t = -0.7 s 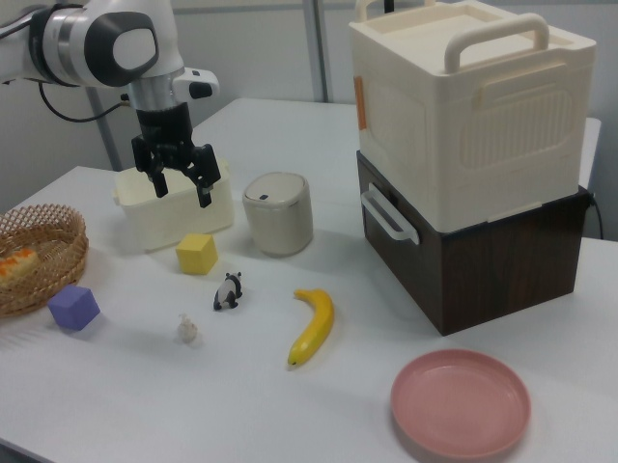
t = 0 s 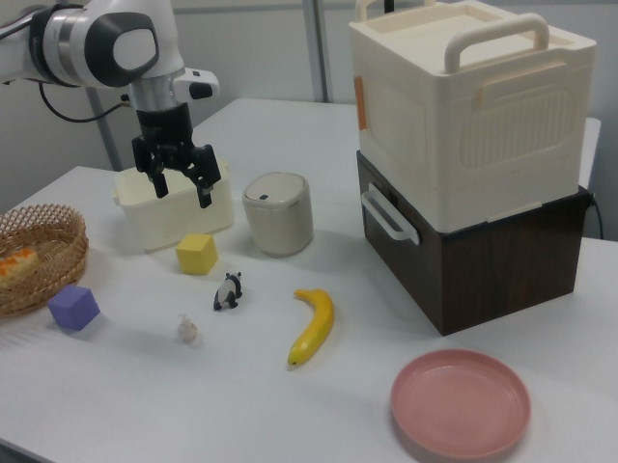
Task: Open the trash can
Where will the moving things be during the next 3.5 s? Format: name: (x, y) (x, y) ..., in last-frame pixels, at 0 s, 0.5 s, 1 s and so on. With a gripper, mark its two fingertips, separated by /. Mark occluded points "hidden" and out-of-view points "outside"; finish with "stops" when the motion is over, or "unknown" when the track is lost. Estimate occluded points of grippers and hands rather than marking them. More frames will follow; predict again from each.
gripper: (207, 205)/(167, 196) (202, 210)/(172, 205) (205, 195)/(200, 194) (231, 175)/(227, 175) (259, 188)/(255, 187) (273, 193)/(270, 192) (264, 165)/(260, 164) (217, 177)/(196, 173)

